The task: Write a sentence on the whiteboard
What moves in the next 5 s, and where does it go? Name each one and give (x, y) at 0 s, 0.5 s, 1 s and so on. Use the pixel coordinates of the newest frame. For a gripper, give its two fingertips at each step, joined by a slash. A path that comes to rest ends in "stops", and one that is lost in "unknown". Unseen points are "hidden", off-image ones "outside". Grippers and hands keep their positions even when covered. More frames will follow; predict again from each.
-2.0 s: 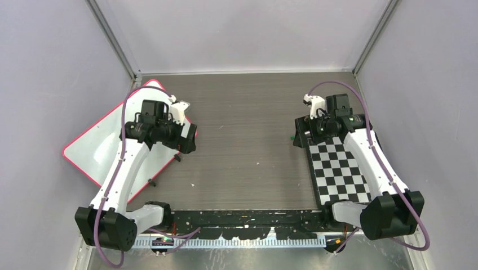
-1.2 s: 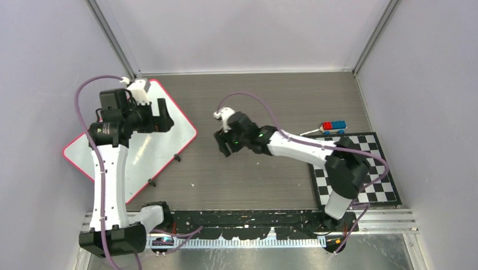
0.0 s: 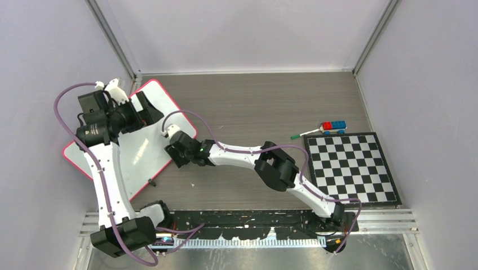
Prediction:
red-framed whiteboard: (132, 142) (133, 141) (171, 130) (213, 118) (234, 118) (244, 121) stops
robot's left gripper: (142, 121)/(162, 113) (141, 121)/(161, 112) (145, 120)/(164, 112) (151, 112)/(168, 107) (164, 113)/(182, 112) (165, 122)/(183, 121) (166, 124)/(184, 126) (170, 124)/(186, 128) (172, 124)/(187, 127) stops
robot's right gripper: (175, 161)/(182, 154) (178, 157)/(179, 157) (209, 147)/(210, 146) (247, 139)/(249, 138) (270, 141)/(272, 140) (279, 142)/(280, 141) (280, 149)/(289, 141) (293, 146)/(300, 129) (300, 145)/(298, 129) (297, 142)/(295, 132) (297, 137)/(297, 137)

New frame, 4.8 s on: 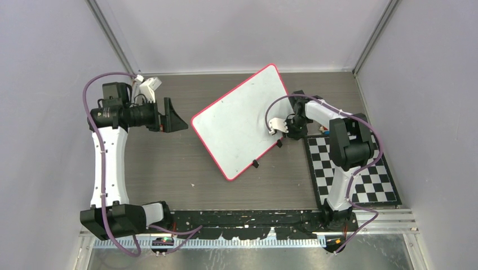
white marker pen: (306, 134) (307, 126) (309, 118) (299, 115) (296, 119) (299, 118) (274, 115) (250, 112) (236, 109) (233, 100) (225, 89)
green marker cap: hidden hidden hidden hidden (290, 104) (296, 103) (271, 99) (246, 94) (232, 91) (225, 84) (215, 75)
robot's left gripper: (173, 123)/(188, 125) (173, 123)/(188, 124) (172, 117)/(187, 119) (185, 110)/(200, 114) (198, 108)/(215, 110) (195, 112)/(213, 121) (214, 115)/(227, 121) (236, 110)/(242, 113) (244, 106)/(244, 106) (234, 91)/(234, 91) (230, 85)/(230, 84)
robot's right gripper: (297, 139)/(296, 136) (297, 132)/(297, 131) (300, 116)/(300, 116) (287, 101)/(287, 100) (285, 112)/(286, 111) (302, 105)/(302, 105) (264, 94)/(264, 94) (238, 92)/(238, 92) (231, 93)/(232, 93) (237, 84)/(240, 90) (226, 98)/(227, 101)

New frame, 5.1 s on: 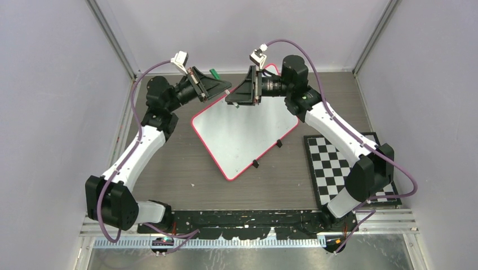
white marker pen: (225, 88) (231, 96) (244, 126) (249, 139) (249, 136) (246, 114) (245, 107) (246, 108) (246, 110) (256, 109) (283, 102)
green marker cap: (214, 74) (220, 83) (231, 120) (235, 134) (235, 134) (230, 115) (229, 109) (230, 110) (231, 112) (232, 113) hidden
robot's left gripper: (229, 83)/(230, 83) (225, 93)/(228, 90) (225, 114)/(227, 115) (236, 133)/(237, 134) (237, 136)/(238, 136) (231, 112)/(231, 112) (231, 107)/(231, 107) (232, 110)/(233, 110) (234, 112)/(234, 112) (230, 110)/(230, 110) (187, 94)/(187, 94)
robot's right gripper: (226, 99)/(227, 102) (237, 107)/(237, 107) (256, 140)/(257, 140) (259, 149)/(259, 148) (258, 149)/(260, 141) (250, 109)/(253, 111) (245, 102)/(246, 104) (243, 110)/(244, 111) (243, 111)/(243, 112) (249, 108)/(250, 108) (285, 96)/(286, 96)

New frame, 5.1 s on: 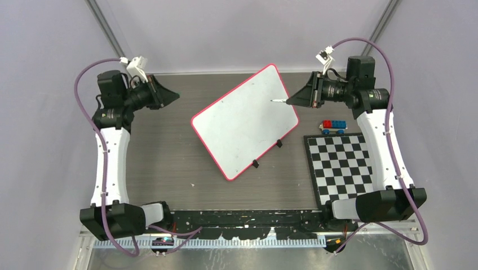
white marker pen: (289, 101) (298, 118) (312, 120) (308, 119) (303, 118) (297, 117) (288, 114) (269, 120) (267, 120) (267, 124) (268, 128)
robot's left gripper: (176, 95)/(178, 95) (160, 144)/(162, 145) (162, 160)/(164, 161) (164, 162)/(167, 163) (163, 163)/(173, 166) (152, 126)/(174, 133) (167, 114)/(187, 118) (187, 114)/(199, 118) (209, 111)/(215, 111) (217, 114)/(217, 114) (218, 123)/(219, 123)
robot's right gripper: (288, 101)/(289, 101) (294, 120)/(296, 119) (306, 122)/(308, 121) (302, 121)/(304, 120) (299, 120)/(302, 119) (295, 116)/(297, 115) (279, 114)/(281, 112) (265, 121)/(266, 119) (264, 122)/(266, 120) (266, 125)/(267, 123) (268, 129)/(269, 127)

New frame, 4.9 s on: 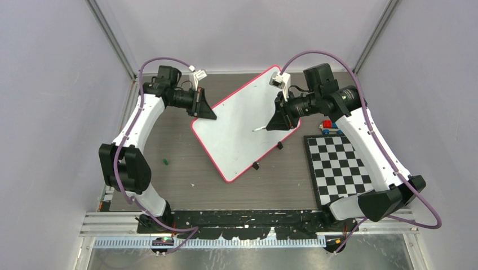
red-framed whiteboard: (248, 124) (256, 142) stops
white marker pen: (268, 127) (269, 130) (266, 126) (255, 127) (238, 131) (228, 134) (224, 135) stops
robot's left gripper: (216, 117)/(217, 118) (223, 131)/(224, 131) (213, 129)/(218, 130) (209, 129)/(213, 130) (206, 128)/(207, 128) stops
robot's right gripper: (267, 127)/(268, 125) (268, 131)/(269, 129) (265, 127)/(266, 125) (254, 126)/(255, 125) (236, 133)/(237, 130) (224, 136)/(226, 134) (221, 137)/(223, 134) (219, 136)/(220, 133) (223, 144)/(224, 142) (225, 148)/(226, 146) (219, 138)/(220, 136)

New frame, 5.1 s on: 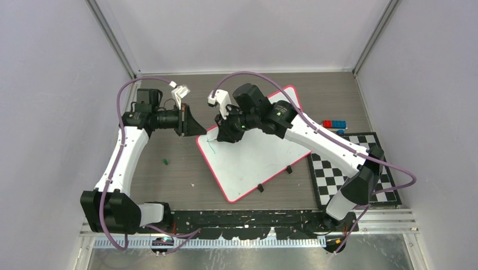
white marker pen: (222, 138) (225, 138) (229, 137) (231, 138) (233, 140) (236, 142) (237, 139) (240, 139) (240, 138) (239, 135) (238, 133)
robot's right gripper: (218, 139)/(220, 136) (220, 136)/(222, 134) (227, 136)/(229, 133) (224, 141)/(225, 139) (222, 143)/(224, 140) (233, 144)/(234, 141) (233, 140)/(234, 138) (236, 141)/(238, 138) (238, 135)/(239, 133) stops

